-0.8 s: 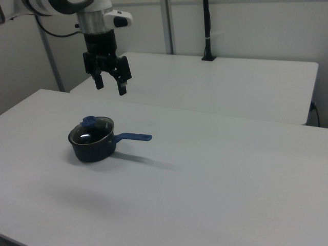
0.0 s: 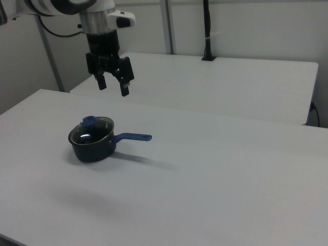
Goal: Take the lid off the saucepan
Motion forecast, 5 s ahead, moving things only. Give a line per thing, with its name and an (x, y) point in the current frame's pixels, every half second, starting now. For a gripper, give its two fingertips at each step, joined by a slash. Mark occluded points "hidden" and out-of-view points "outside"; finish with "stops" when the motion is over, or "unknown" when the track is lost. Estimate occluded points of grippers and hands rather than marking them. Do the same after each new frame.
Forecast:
glass lid with blue knob: (91, 130) (91, 130) (91, 130) (91, 130) (91, 130) (91, 130) (92, 129) (93, 126) (94, 123) (103, 140) (113, 161)
gripper: (126, 96)/(105, 90) (126, 96)/(105, 90) (101, 90)/(79, 85) (87, 100)/(67, 96) (90, 113)/(70, 111) (97, 119)/(77, 118) (99, 126)/(82, 125) (96, 127)/(84, 127) (99, 119)/(86, 119) (104, 131)/(89, 131) (123, 160)/(107, 161)

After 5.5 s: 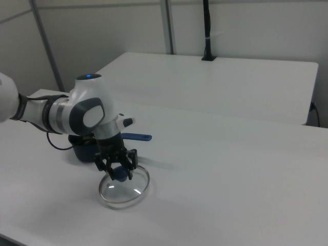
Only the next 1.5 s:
gripper: (131, 178)/(116, 179) (136, 183)/(120, 183) (128, 148)/(105, 147) (100, 113)/(81, 109)

